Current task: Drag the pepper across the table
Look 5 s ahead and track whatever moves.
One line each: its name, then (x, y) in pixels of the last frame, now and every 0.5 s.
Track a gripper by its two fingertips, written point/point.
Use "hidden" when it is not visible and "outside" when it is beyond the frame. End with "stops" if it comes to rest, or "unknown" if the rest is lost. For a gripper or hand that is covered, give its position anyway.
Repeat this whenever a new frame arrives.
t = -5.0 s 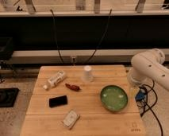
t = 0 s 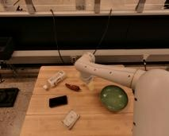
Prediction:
robot's right gripper: (91, 92)/(80, 81) (89, 91)/(78, 81) (88, 91)/(76, 82) (86, 91)/(74, 82) (85, 91)/(73, 83) (82, 90)/(77, 87) (80, 89)/(79, 88) (81, 89)/(80, 88) (81, 88)/(80, 88) stops

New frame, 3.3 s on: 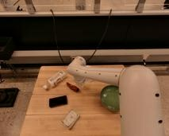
robot's right gripper: (81, 89)/(80, 88) (81, 88)/(80, 88) (81, 88)/(80, 88) (81, 88)/(80, 87) (82, 88)/(77, 86) (86, 88)/(72, 85) (85, 90)/(69, 89) (84, 91)/(67, 92) (80, 93)/(71, 94) (75, 92)/(74, 93) (78, 93)/(77, 93)

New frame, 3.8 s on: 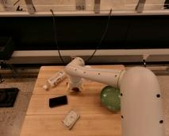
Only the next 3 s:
red chili pepper: (73, 88) (73, 88) (74, 88) (76, 88) (77, 89) (78, 90) (79, 90)
robot's right gripper: (82, 92)/(69, 93) (76, 92)/(73, 93) (76, 93)/(75, 93) (77, 94)/(76, 94) (79, 95)/(78, 95) (80, 95)/(79, 96) (80, 96)/(79, 96)

